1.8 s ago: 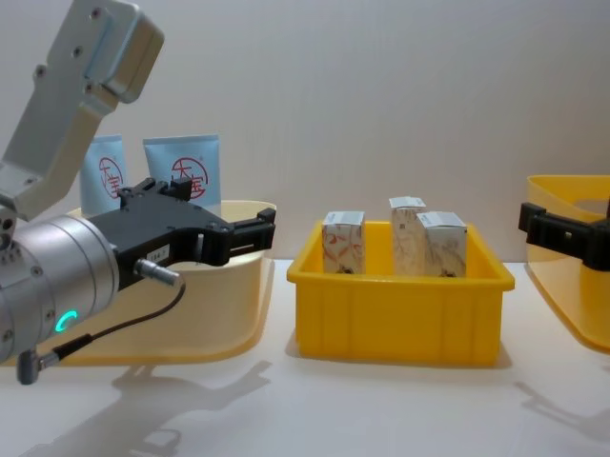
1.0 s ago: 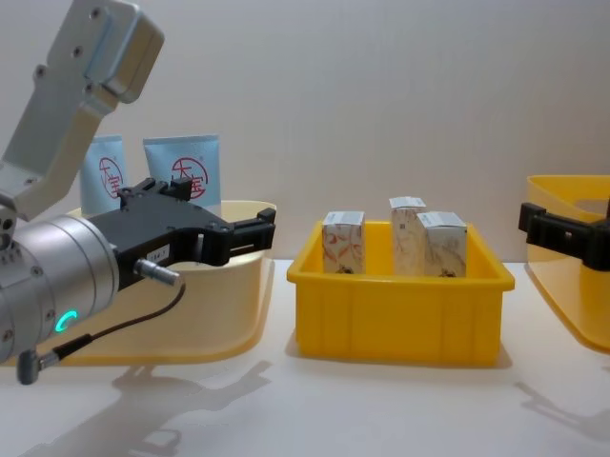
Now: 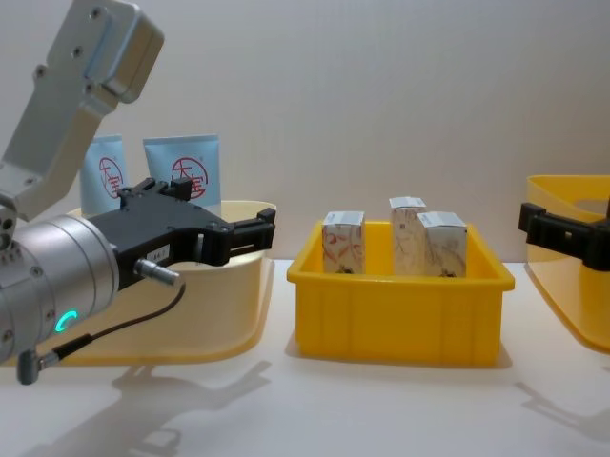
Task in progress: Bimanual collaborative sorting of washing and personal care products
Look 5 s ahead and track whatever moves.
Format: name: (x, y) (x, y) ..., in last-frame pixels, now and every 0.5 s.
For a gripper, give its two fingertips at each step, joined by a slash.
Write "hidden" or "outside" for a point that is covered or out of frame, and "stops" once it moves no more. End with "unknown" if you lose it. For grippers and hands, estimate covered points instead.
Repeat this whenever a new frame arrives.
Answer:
blue and white facial cleanser tube: (189, 221) (189, 221) (189, 221) (189, 221) (189, 221) (189, 221) (190, 221) (192, 221) (199, 221) (205, 211) (192, 162)
left gripper: (267, 228)/(182, 189) (266, 226)/(181, 187) (255, 214)/(171, 179) (232, 204)/(152, 178) (213, 210)/(137, 194) (204, 218)/(131, 211) (218, 212)/(148, 208) (233, 207)/(165, 205) (232, 204)/(185, 203) (221, 193)/(200, 192) (206, 140)/(186, 141)

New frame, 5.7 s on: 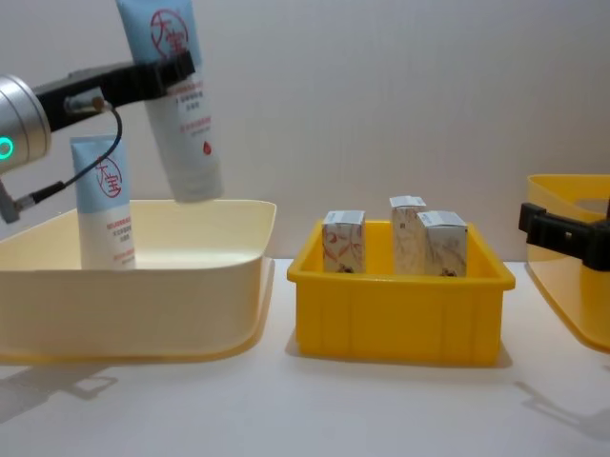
blue and white facial cleanser tube: (174, 93) (242, 78) (328, 78) (411, 94) (443, 99) (452, 100) stops
left gripper: (186, 65)/(166, 69) (249, 42)/(228, 47) (333, 32)/(309, 39) (420, 47)/(396, 53) (454, 53)/(430, 58) (465, 54)/(440, 59) (468, 54)/(444, 60) stops
right gripper: (528, 218)/(608, 208) (528, 218)/(608, 208) (528, 218)/(608, 208) (528, 217)/(608, 207) (533, 213)/(608, 202) (555, 199)/(608, 187) (554, 161)/(606, 152) (508, 152)/(572, 136) (456, 173)/(522, 145) (429, 188)/(498, 154) (429, 184)/(497, 152)

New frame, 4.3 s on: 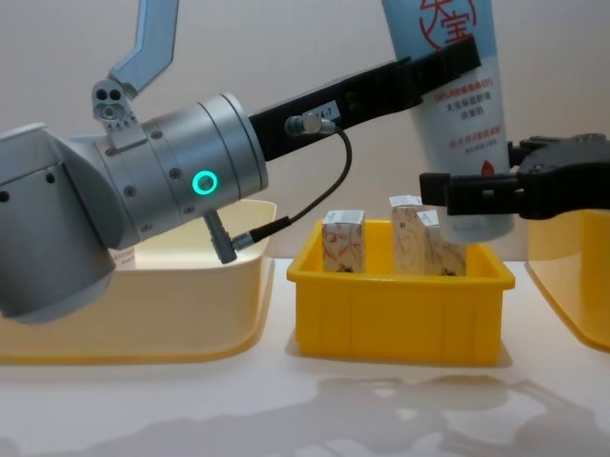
blue and white facial cleanser tube: (457, 102) (457, 102) (457, 102) (457, 102) (455, 103) (453, 105) (455, 106) (471, 101) (554, 72) hidden hidden
left gripper: (470, 54)/(445, 60) (470, 54)/(445, 60) (470, 54)/(445, 60) (470, 54)/(445, 60) (470, 54)/(445, 60) (472, 53)/(443, 60) (483, 50)/(434, 61) (495, 46)/(422, 64) stops
right gripper: (429, 189)/(498, 155) (430, 185)/(498, 152) (427, 183)/(496, 152) (424, 182)/(493, 152) (424, 179)/(478, 156) (427, 177)/(459, 160) (430, 176)/(463, 159) (446, 171)/(478, 154) (527, 148)/(559, 134) outside outside

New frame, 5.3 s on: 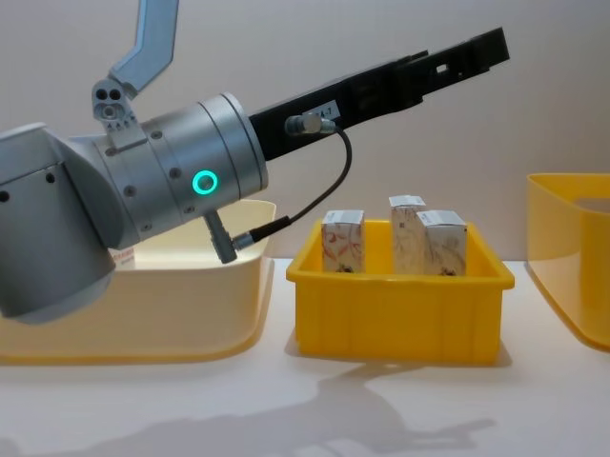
left gripper: (498, 46)/(419, 65) (498, 46)/(419, 65) (498, 46)/(419, 65) (498, 46)/(419, 65) (498, 46)/(419, 65) (498, 46)/(419, 65) (498, 46)/(419, 65) (496, 51)/(417, 69) (447, 118)/(369, 120) (389, 173)/(310, 160) (330, 208)/(250, 183)

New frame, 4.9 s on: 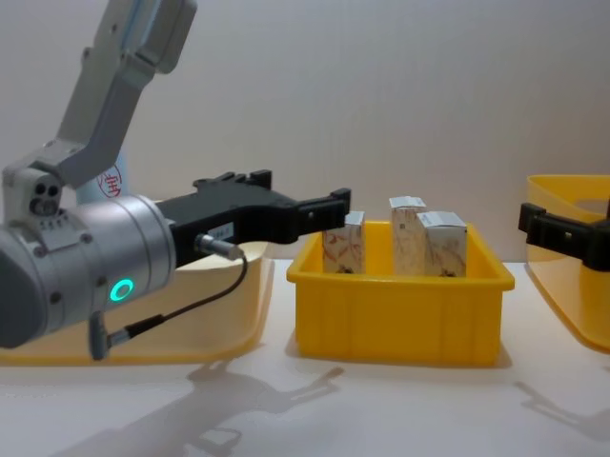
white patterned carton: (442, 268) (442, 268) (442, 268) (442, 268) (442, 268) (442, 268) (442, 268) (442, 268) (439, 268) (442, 243) (449, 199)
left gripper: (341, 205)/(261, 182) (286, 223)/(203, 187) (268, 228)/(184, 189) stops
right gripper: (528, 218)/(608, 208) (528, 217)/(608, 207) (509, 216)/(595, 203) (471, 218)/(554, 202) (436, 225)/(516, 207) (415, 235)/(495, 216) (400, 241)/(480, 222) (395, 244)/(475, 223) (408, 240)/(461, 225) (420, 212)/(459, 200) (429, 168)/(469, 158)

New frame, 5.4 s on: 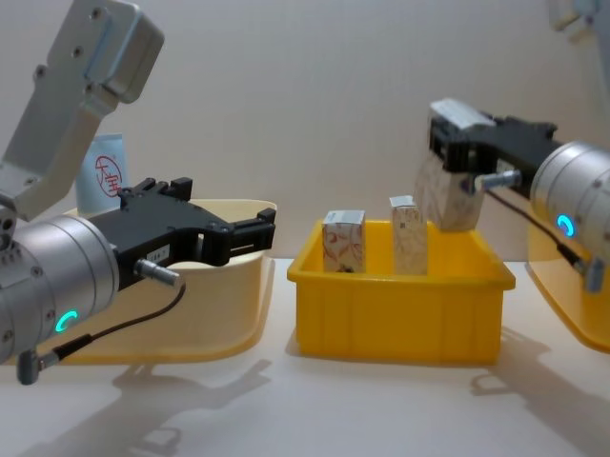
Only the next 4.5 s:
white patterned carton: (455, 165) (528, 77) (594, 59) (608, 107) (605, 149) hidden hidden hidden hidden hidden
right gripper: (437, 132)/(477, 124) (515, 38)/(558, 30) outside outside (608, 112)/(608, 107) (601, 139)/(608, 134) (590, 173)/(608, 169) (578, 171)/(608, 167) (562, 153)/(608, 150) (547, 130)/(608, 128)

